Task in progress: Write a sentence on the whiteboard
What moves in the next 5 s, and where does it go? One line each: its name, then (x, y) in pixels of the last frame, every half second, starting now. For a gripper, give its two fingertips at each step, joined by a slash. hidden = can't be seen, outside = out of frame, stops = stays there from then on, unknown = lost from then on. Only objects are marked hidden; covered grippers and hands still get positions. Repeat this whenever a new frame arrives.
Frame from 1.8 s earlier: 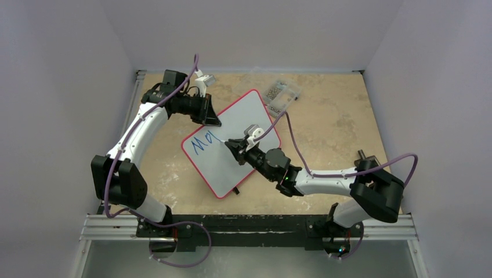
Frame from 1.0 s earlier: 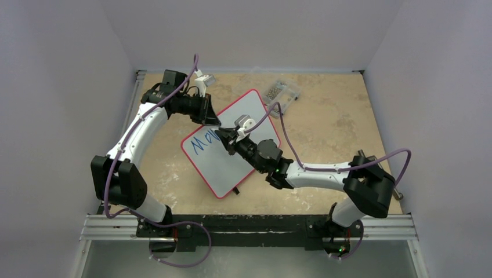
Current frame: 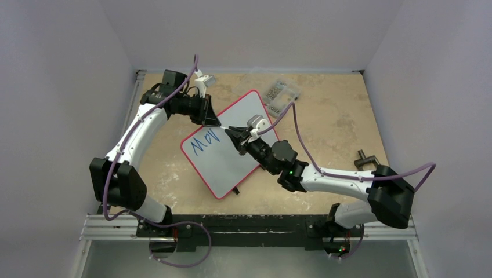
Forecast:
white marker with blue ink: (230, 131) (230, 136) (229, 135) (228, 134) (228, 134) (228, 137) (229, 141) (232, 140) (236, 136) (242, 131) (246, 128)
robot's right gripper: (227, 128)/(229, 127) (227, 133)/(229, 131) (225, 135)/(227, 134) (226, 131)/(228, 129) (225, 130)/(227, 128) (225, 133)/(226, 132) (227, 137)/(228, 135) (228, 136)/(230, 135) (234, 133)/(235, 131) (240, 125)/(242, 124) (250, 117)/(252, 116)

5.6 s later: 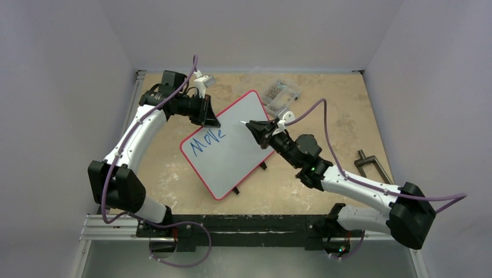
white marker with blue ink: (251, 125) (253, 128) (251, 129) (250, 131) (249, 133) (249, 134) (249, 135) (246, 131) (242, 129) stops
robot's right gripper: (248, 122)/(250, 121) (252, 125)/(253, 123) (250, 127)/(251, 125) (247, 128)/(249, 127) (247, 131)/(248, 130) (247, 132)/(249, 130) (248, 132)/(249, 131) (245, 129)/(246, 127) (241, 126)/(242, 125) (236, 122)/(238, 121) (236, 121)/(238, 120)

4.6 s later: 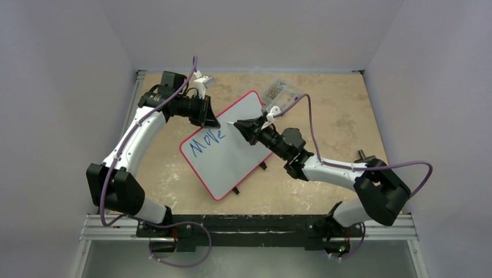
white marker with blue ink: (238, 124) (241, 128) (242, 127) (239, 122) (242, 125) (242, 123) (242, 120) (244, 120) (246, 123) (249, 124) (242, 116)
robot's right gripper: (236, 122)/(237, 120) (238, 124)/(240, 123) (241, 127)/(243, 125) (236, 117)/(238, 116) (241, 123)/(242, 122) (241, 122)/(243, 121) (239, 116)/(240, 114) (242, 113)/(244, 112) (241, 116)/(242, 115) (247, 122)/(249, 120) (240, 111)/(242, 110)

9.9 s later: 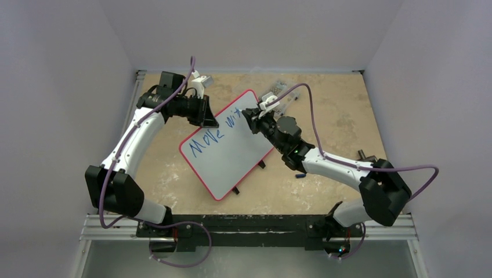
white marker with blue ink: (247, 113) (249, 111) (248, 108) (248, 111) (250, 116) (249, 114) (249, 112) (250, 112) (252, 113) (257, 116) (262, 121)
robot's right gripper: (244, 110)/(246, 109) (246, 109)/(248, 108) (244, 105)/(246, 104) (245, 106)/(247, 105) (248, 114)/(249, 113) (247, 112)/(249, 111) (245, 107)/(247, 106) (247, 106)/(249, 105) (249, 111)/(251, 110) (256, 110)/(258, 109) (260, 117)/(261, 116)

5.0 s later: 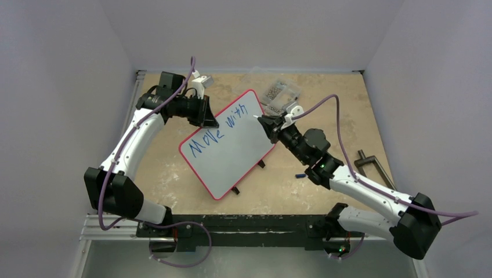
white marker with blue ink: (262, 120) (253, 137) (238, 157) (228, 168) (218, 169) (210, 166) (209, 165) (215, 174) (215, 175) (208, 167) (205, 164)
robot's right gripper: (260, 117)/(261, 115) (250, 137)/(251, 135) (233, 158)/(234, 156) (226, 167)/(227, 165) (214, 169)/(215, 167) (205, 163)/(206, 161) (205, 164)/(206, 161) (212, 172)/(212, 170) (214, 174)/(215, 172) (202, 163)/(203, 161) (202, 161)/(203, 159)

